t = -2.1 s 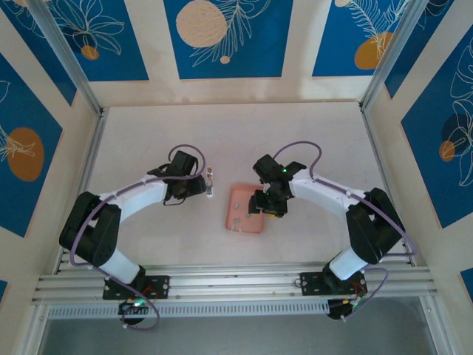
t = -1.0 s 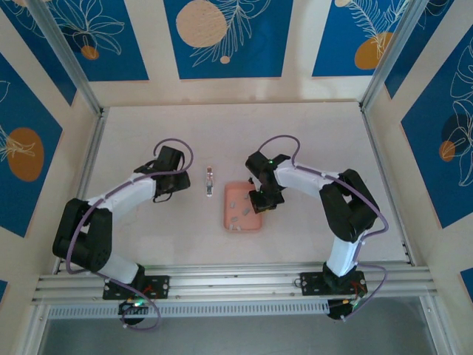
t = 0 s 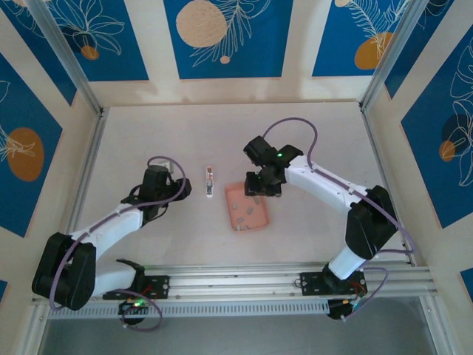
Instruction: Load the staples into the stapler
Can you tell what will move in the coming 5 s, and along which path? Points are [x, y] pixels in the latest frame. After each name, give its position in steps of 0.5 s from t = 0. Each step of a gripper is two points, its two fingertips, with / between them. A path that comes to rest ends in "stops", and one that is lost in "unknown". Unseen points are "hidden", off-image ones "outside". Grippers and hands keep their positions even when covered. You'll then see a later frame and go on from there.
robot's left gripper: [175, 186]/[187, 184] [179, 185]/[191, 183] [181, 186]/[192, 184] [181, 185]/[193, 184] [182, 186]/[194, 184] [189, 175]/[200, 174] [212, 179]/[227, 180] [212, 173]/[229, 173] [205, 176]/[222, 176] stops
robot's right gripper: [251, 192]/[260, 192] [247, 204]/[256, 206] [248, 207]/[256, 209] [248, 207]/[254, 209] [250, 208]/[253, 209] [248, 181]/[252, 181] [281, 176]/[283, 177] [277, 176]/[280, 176] [279, 181]/[282, 181] [283, 190]/[286, 191] [283, 190]/[286, 190]

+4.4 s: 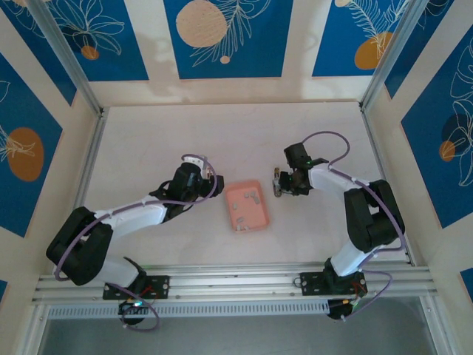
robot's left gripper: [203, 179]/[221, 179] [203, 178]/[220, 179] [199, 184]/[216, 186] [198, 187]/[215, 190] stops
robot's right gripper: [284, 189]/[287, 189] [282, 191]/[285, 192] [275, 180]/[278, 180] [278, 187]/[281, 187] stops

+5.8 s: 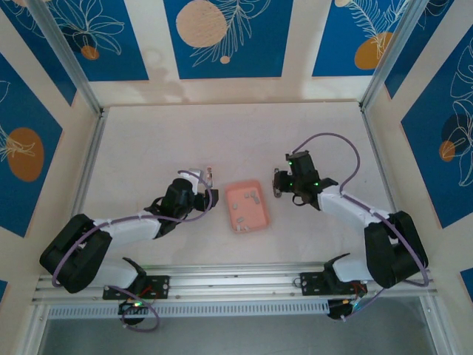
robot's left gripper: [198, 188]/[216, 191] [199, 187]/[216, 191] [200, 187]/[217, 191] [201, 187]/[218, 191] [201, 188]/[218, 191] [198, 187]/[215, 191] [194, 191]/[211, 195] [193, 195]/[211, 198] [193, 197]/[211, 202] [191, 198]/[209, 203] [189, 196]/[208, 201]
robot's right gripper: [278, 178]/[286, 178] [283, 175]/[289, 178] [278, 182]/[283, 184] [277, 187]/[281, 189] [277, 189]/[280, 190] [272, 182]/[279, 183] [246, 198]/[255, 199] [239, 211]/[249, 215] [236, 218]/[245, 223] stops

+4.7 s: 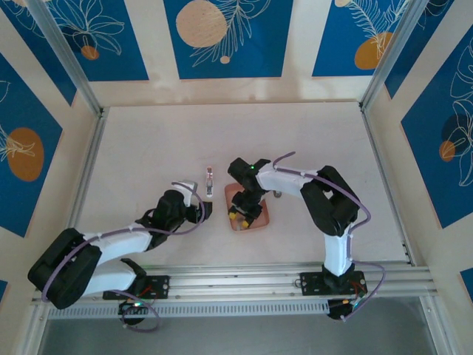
strip of staples: [240, 220] [240, 218] [243, 216] [244, 215] [244, 215] [245, 214] [220, 195] [200, 212] stops
robot's left gripper: [190, 197]/[209, 202] [188, 196]/[207, 201] [187, 196]/[206, 201] [188, 196]/[206, 201] [187, 198]/[206, 203] [184, 197]/[203, 202] [163, 196]/[184, 195] [150, 204]/[171, 198] [152, 211]/[172, 205] [159, 210]/[177, 204] [178, 208]/[195, 206]
robot's right gripper: [235, 220]/[243, 225] [238, 219]/[244, 222] [240, 213]/[247, 217] [241, 212]/[248, 215] [243, 212]/[249, 215] [244, 212]/[248, 214] [220, 192]/[225, 193] [198, 209]/[202, 208] [195, 211]/[200, 211] [193, 204]/[202, 203] [219, 191]/[228, 192]

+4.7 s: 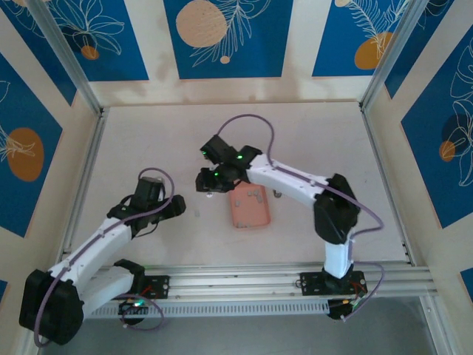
robot's left gripper: [163, 209]/[181, 204] [186, 206]/[200, 204] [194, 207]/[202, 206] [194, 210]/[200, 210] [195, 212]/[200, 211] [196, 211]/[198, 211] [197, 189]/[199, 189] [203, 184]/[205, 184] [210, 183]/[212, 183] stops
robot's right gripper: [201, 189]/[210, 189] [227, 197]/[236, 197] [235, 193]/[244, 194] [237, 192]/[246, 194] [237, 192]/[246, 194] [239, 192]/[247, 194] [248, 182]/[256, 184] [260, 173]/[267, 176] [264, 176]/[271, 179] stops

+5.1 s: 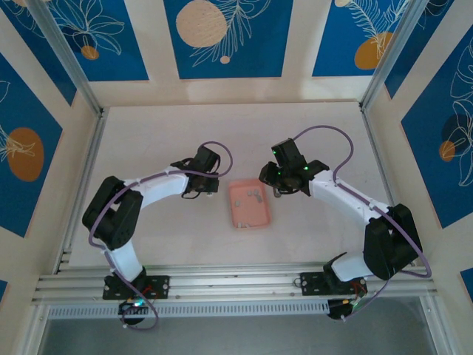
robot's right gripper: [264, 176]/[272, 179] [264, 176]/[272, 179] [263, 177]/[271, 180] [263, 177]/[271, 180] [263, 177]/[271, 180] [263, 177]/[271, 180] [261, 181]/[269, 185] [254, 181]/[262, 185] stops

